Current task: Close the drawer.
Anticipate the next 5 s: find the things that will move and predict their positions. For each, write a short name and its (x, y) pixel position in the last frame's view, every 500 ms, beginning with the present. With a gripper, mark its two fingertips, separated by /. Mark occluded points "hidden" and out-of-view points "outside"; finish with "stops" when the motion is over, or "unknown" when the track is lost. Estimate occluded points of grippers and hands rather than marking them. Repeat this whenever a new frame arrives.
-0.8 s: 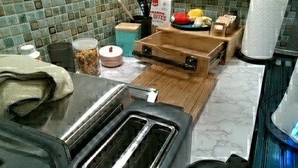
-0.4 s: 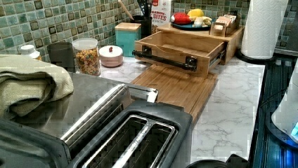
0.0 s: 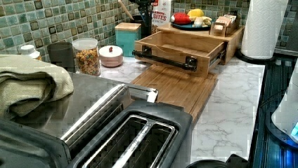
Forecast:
wooden drawer with black handle: (179, 52) (179, 52) (179, 52) (179, 52) (179, 52) (180, 51) (185, 48) (190, 45) (197, 41) stops
black robot gripper: (146, 26)/(149, 25) (145, 36)/(147, 35) (142, 49)/(145, 48) (140, 67)/(143, 66) (155, 76)/(157, 75) (158, 71)/(160, 70) (163, 66)/(166, 65) (169, 60)/(171, 59) (177, 52)/(179, 51) (181, 50)/(184, 50) (182, 50)/(184, 49)

